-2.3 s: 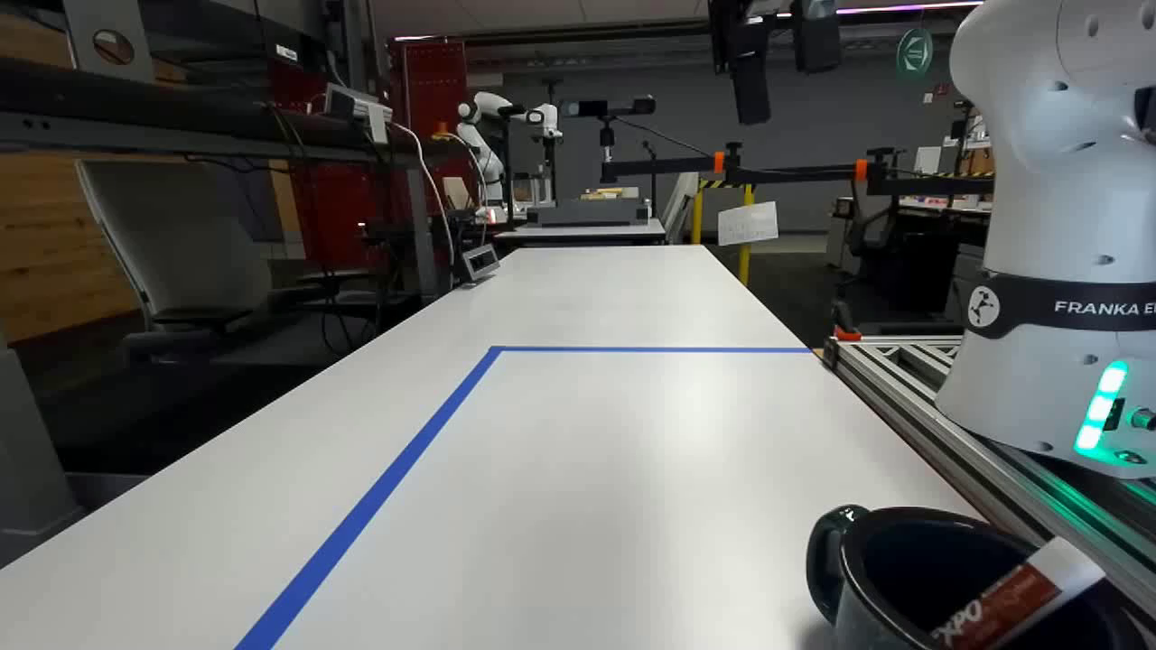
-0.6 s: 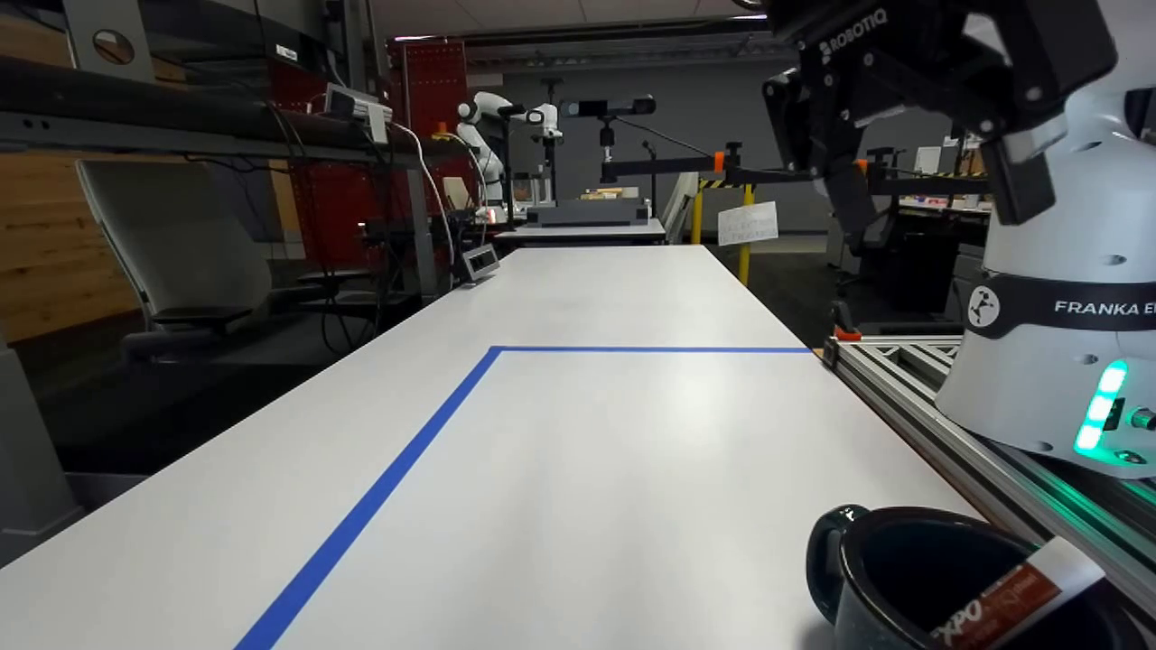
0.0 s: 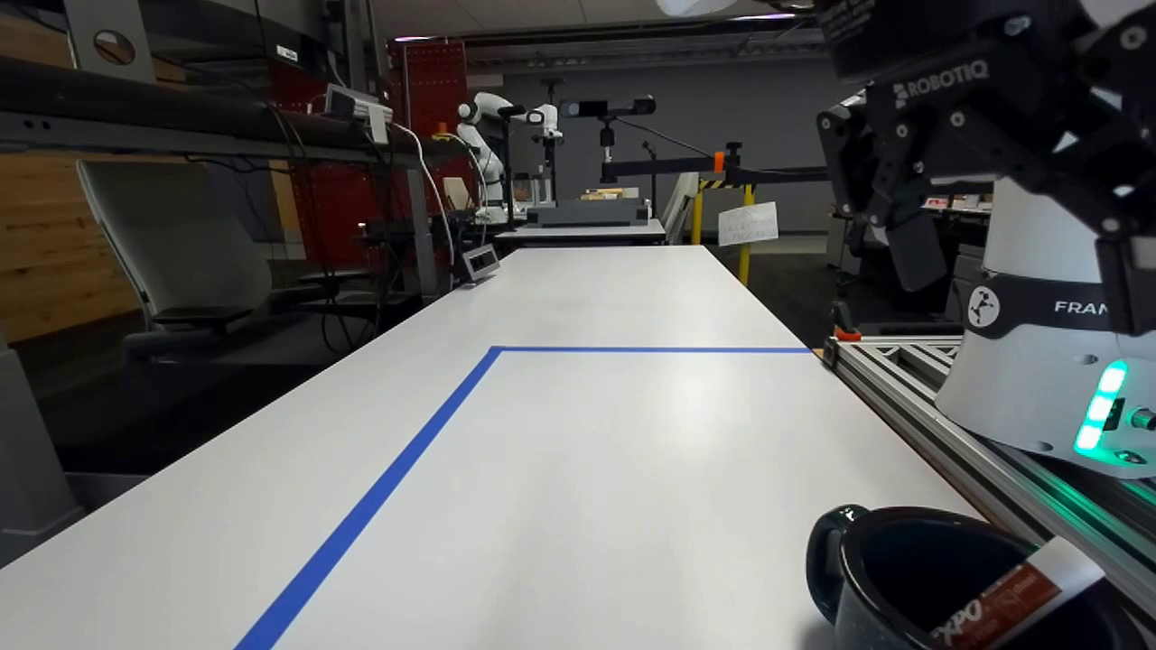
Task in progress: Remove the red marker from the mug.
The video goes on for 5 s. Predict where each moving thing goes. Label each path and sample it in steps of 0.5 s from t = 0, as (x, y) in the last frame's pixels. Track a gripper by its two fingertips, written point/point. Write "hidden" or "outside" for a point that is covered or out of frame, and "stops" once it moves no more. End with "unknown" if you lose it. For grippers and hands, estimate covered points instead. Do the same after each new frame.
red Expo marker: (963, 634) (963, 634) (963, 634) (963, 634) (963, 634) (963, 634) (963, 634) (963, 634) (959, 636) (962, 633) (1003, 577)
gripper: (921, 282)/(1119, 316) (928, 346)/(1131, 425) (929, 400)/(1126, 500) (924, 445)/(1118, 565) (951, 510)/(1066, 593) (966, 548)/(1042, 606) (970, 562)/(1028, 609) (966, 565)/(1025, 615) (977, 587)/(1014, 619) (979, 587)/(1019, 621) (1014, 532)/(1061, 562)

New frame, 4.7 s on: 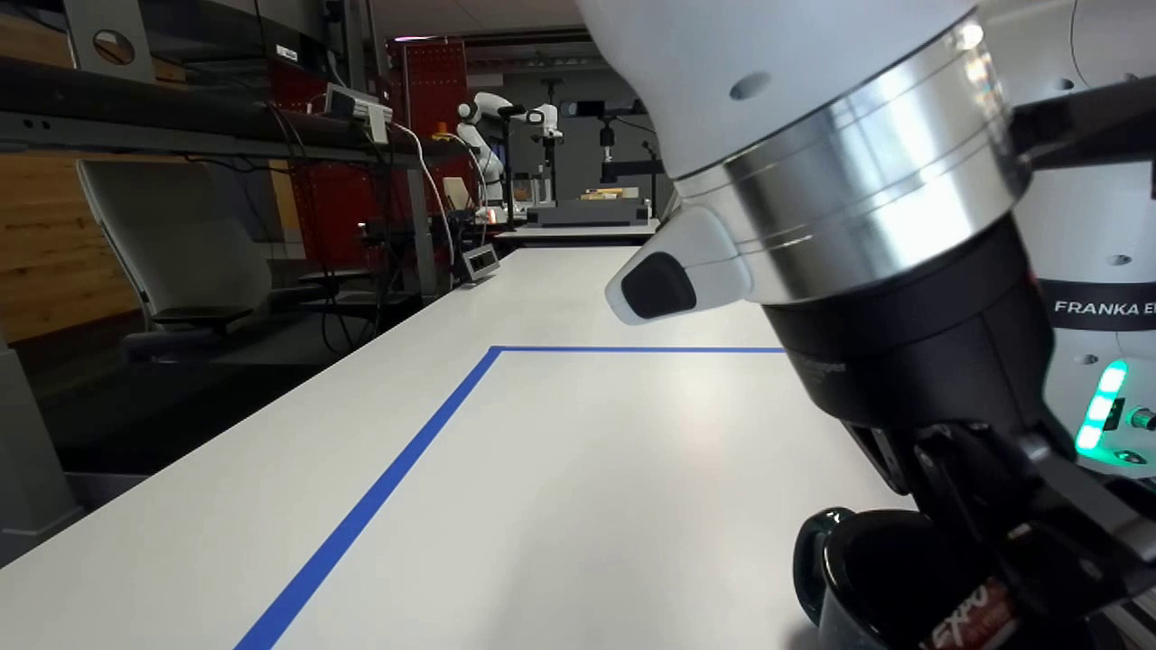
red Expo marker: (965, 630) (1022, 551) (986, 378) (820, 315) (734, 358) (725, 417) (716, 477) (711, 518) (714, 523) (717, 528) (719, 531)
gripper: (988, 576)/(1030, 609) (1033, 498)/(1083, 526) (998, 331)/(1043, 343) (829, 294)/(847, 304) (738, 339)/(752, 349) (706, 396)/(721, 405) (711, 464)/(726, 476) (728, 494)/(746, 507) (738, 501)/(760, 516) (705, 476)/(775, 522) (676, 419)/(757, 470)

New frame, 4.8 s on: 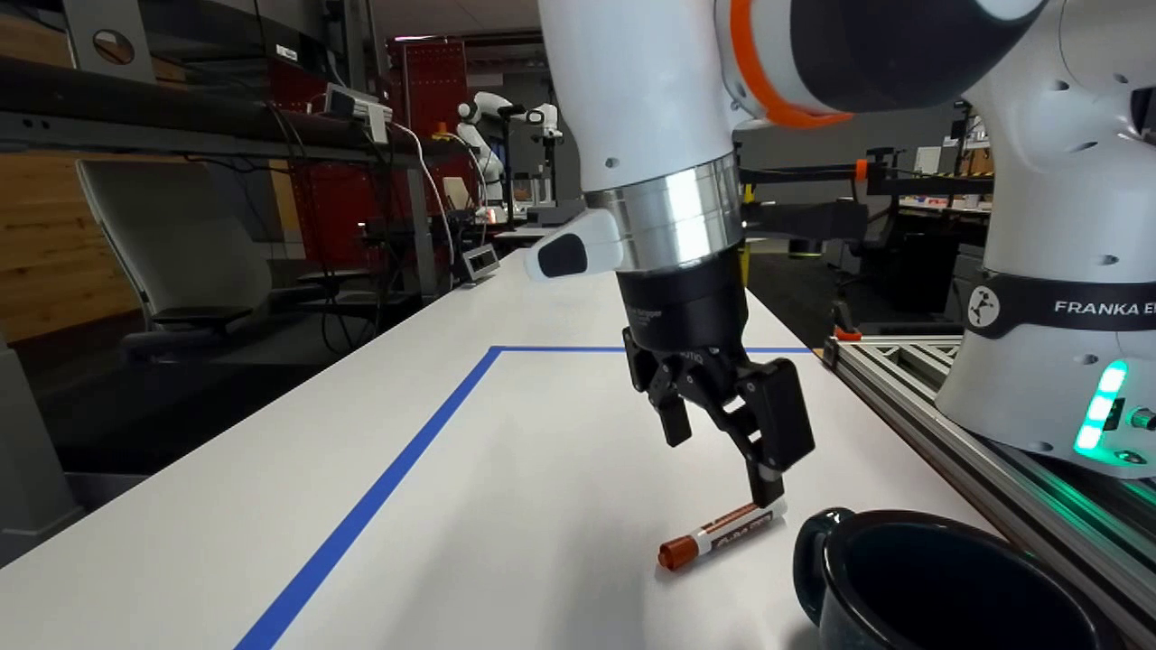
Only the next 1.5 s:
gripper: (679, 442)/(763, 494) (688, 379)/(762, 428) (711, 328)/(757, 377) (712, 323)/(752, 372)

